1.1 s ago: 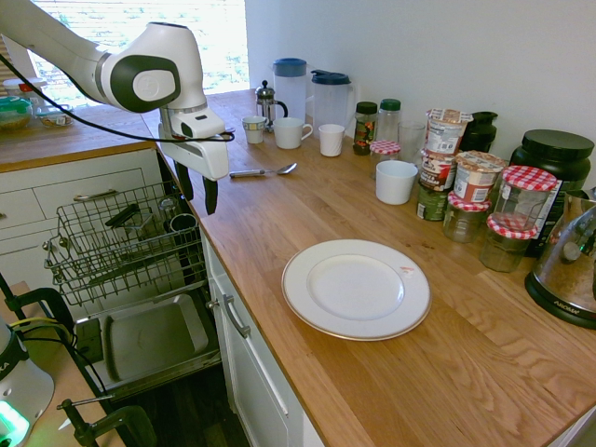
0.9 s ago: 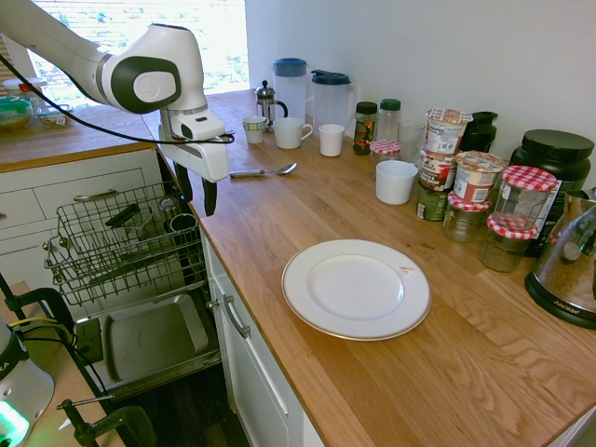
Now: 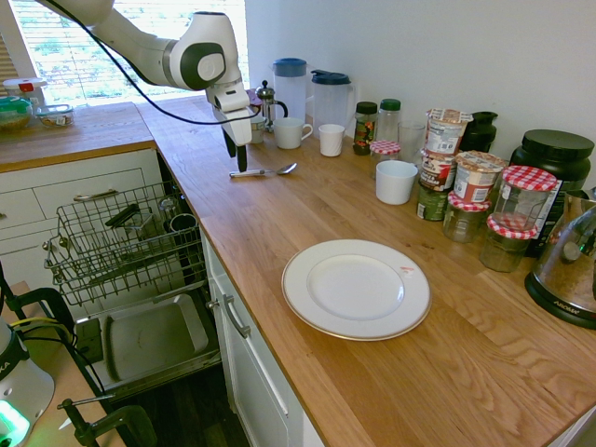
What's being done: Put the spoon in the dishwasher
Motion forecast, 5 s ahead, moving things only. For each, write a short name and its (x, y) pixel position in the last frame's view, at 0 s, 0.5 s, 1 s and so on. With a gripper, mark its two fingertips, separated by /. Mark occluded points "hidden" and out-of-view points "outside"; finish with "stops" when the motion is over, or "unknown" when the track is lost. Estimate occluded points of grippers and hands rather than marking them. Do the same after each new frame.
metal spoon: (264, 171) (264, 171) (264, 171) (264, 171) (264, 171) (264, 171) (261, 164) (226, 158) (175, 165) (149, 172) (118, 189)
gripper: (244, 170)/(235, 157) (265, 170)/(262, 159) (274, 176)/(272, 165) (273, 178)/(271, 167) (272, 176)/(271, 168) (273, 174)/(273, 171) (276, 161)/(276, 161) (242, 153)/(241, 153) (180, 164)/(180, 163) (160, 170)/(160, 169) (129, 185)/(129, 185)

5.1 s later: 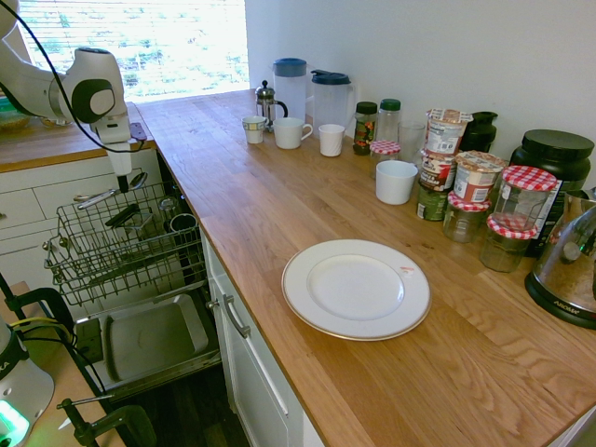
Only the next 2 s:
metal spoon: (114, 192) (107, 231) (108, 245) (110, 253) (111, 257)
gripper: (124, 190)/(124, 190) (115, 231)/(115, 231) (122, 243)/(122, 243) (123, 241)/(123, 241) (124, 240)/(122, 233)

